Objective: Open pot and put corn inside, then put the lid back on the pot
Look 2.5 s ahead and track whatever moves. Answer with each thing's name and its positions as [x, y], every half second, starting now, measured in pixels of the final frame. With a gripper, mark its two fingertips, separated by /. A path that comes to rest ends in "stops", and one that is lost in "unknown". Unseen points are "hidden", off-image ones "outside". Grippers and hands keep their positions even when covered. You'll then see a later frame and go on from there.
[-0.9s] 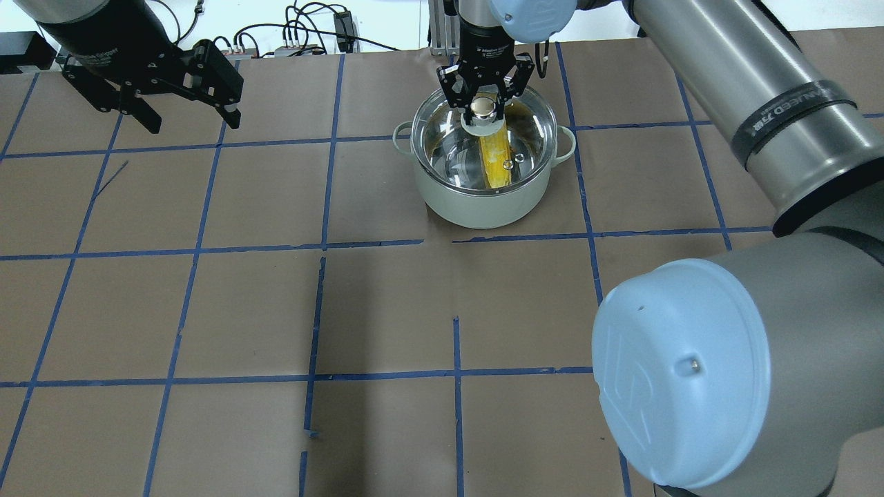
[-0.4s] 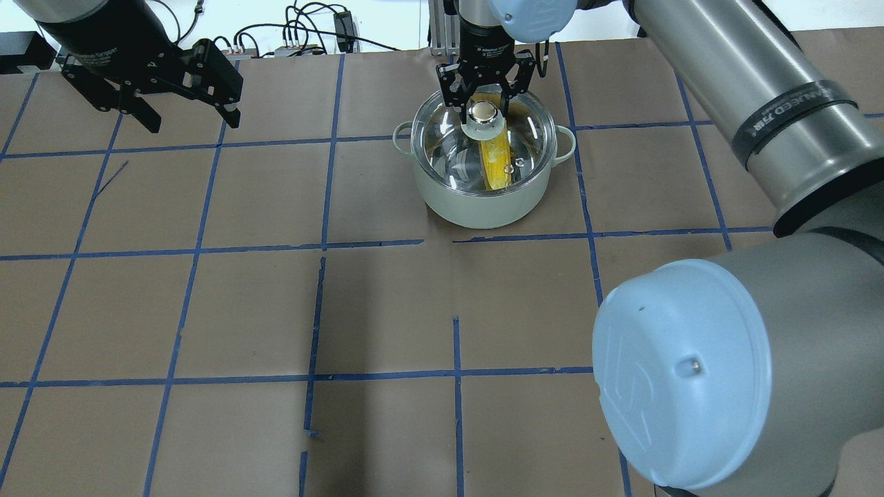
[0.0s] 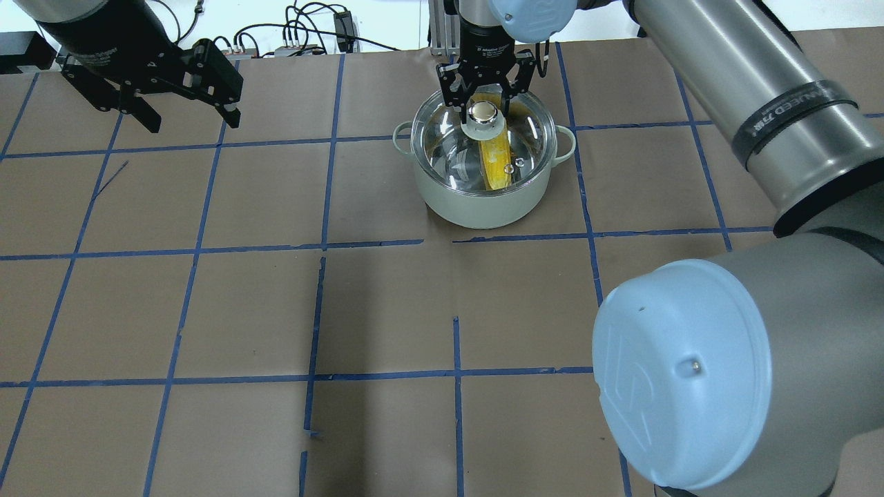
robot's left gripper: [160, 126]/[234, 121] [152, 124]/[227, 120] [135, 132]/[213, 130] [140, 136]/[217, 133] stops
robot's right gripper: [463, 122]/[501, 116] [464, 117]/[506, 110] [463, 113]/[515, 105] [490, 105]/[547, 97] [555, 129]/[620, 124] [582, 139]/[651, 134]

